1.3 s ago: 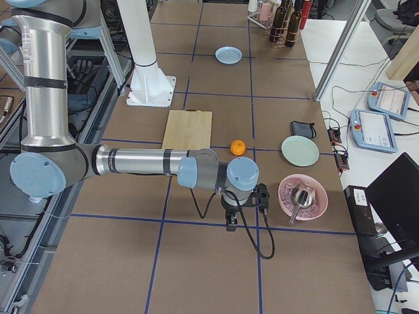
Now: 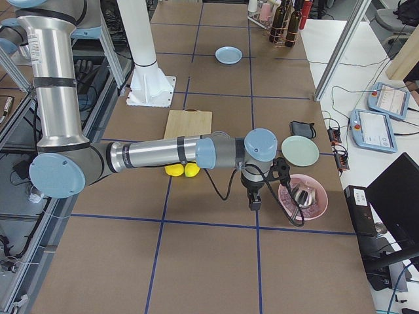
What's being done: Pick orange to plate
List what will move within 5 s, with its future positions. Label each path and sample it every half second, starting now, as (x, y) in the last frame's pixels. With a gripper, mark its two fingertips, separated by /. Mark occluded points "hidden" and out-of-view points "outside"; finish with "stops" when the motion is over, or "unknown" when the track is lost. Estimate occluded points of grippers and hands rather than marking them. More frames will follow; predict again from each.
light blue plate: (228, 55) (228, 55) (228, 55) (228, 55) (228, 55) (228, 55) (228, 55) (229, 55) (235, 52) (241, 50) (242, 55)
robot's left gripper: outside (249, 9)/(246, 14) (241, 24)/(242, 30) (233, 39)/(234, 45) (229, 44)/(231, 50) (229, 46)/(230, 51) (228, 48)/(229, 51) (228, 48)/(229, 51) (229, 43)/(229, 43) (236, 32)/(236, 32) (238, 49)/(238, 49)
robot's right gripper: (247, 183)/(251, 206) (250, 173)/(256, 195) (250, 170)/(255, 192) (250, 170)/(256, 191) (251, 170)/(256, 191) (251, 169)/(256, 190) (251, 169)/(256, 190) (251, 169)/(256, 190) (251, 166)/(256, 187) (252, 162)/(256, 183) (251, 148)/(253, 168)

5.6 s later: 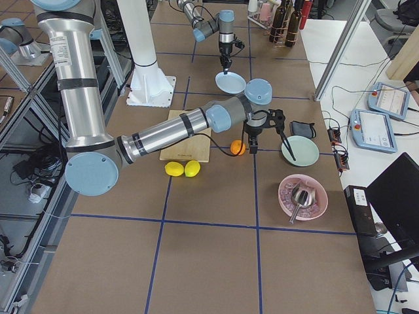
light blue plate: (230, 82) (229, 86) (228, 90) stops
orange fruit: (238, 147) (238, 147) (238, 147) (238, 147) (238, 147) (238, 147) (238, 147) (238, 146) (239, 141) (241, 135) (241, 126)
robot's left gripper: (225, 74)/(225, 74) (222, 82)/(222, 82) (222, 82)/(223, 82) (228, 71)/(232, 74) (234, 62)/(239, 65) (236, 60)/(241, 63) (238, 58)/(243, 61) (238, 57)/(244, 60) (239, 57)/(244, 59) (239, 55)/(245, 58) (241, 47)/(245, 50)
robot's right gripper: (251, 133)/(252, 152) (250, 128)/(251, 146) (248, 128)/(249, 146) (245, 125)/(246, 141) (242, 126)/(244, 141) (242, 133)/(244, 147) (240, 138)/(242, 152) (237, 139)/(239, 153) (236, 141)/(239, 154) (238, 138)/(240, 148) (242, 120)/(244, 130)

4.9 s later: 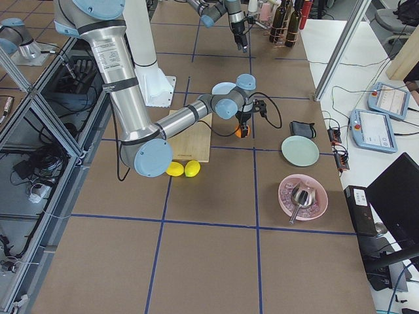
orange fruit: (242, 131) (238, 115) (234, 99) (231, 86) (230, 90) stops
robot's left gripper: (240, 50)/(245, 53) (246, 32)/(248, 36) (249, 11)/(247, 18) (246, 5)/(242, 13) (244, 2)/(240, 10) (242, 2)/(239, 9) (241, 1)/(238, 8) outside/(236, 2) outside stops
robot's right gripper: (241, 126)/(243, 137) (242, 103)/(243, 113) (236, 88)/(237, 98) (230, 83)/(231, 92) (229, 87)/(230, 95) (229, 82)/(229, 93) (236, 75)/(236, 86) (244, 89)/(247, 101) (251, 111)/(256, 126) (252, 143)/(258, 161) (249, 179)/(256, 201)

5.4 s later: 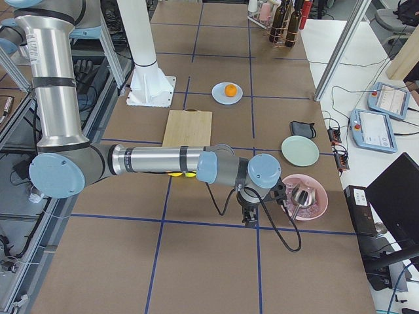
robot's right gripper: (240, 196)/(245, 220) (238, 202)/(241, 226) (242, 206)/(244, 230) (244, 207)/(244, 231) (245, 204)/(245, 228) stops

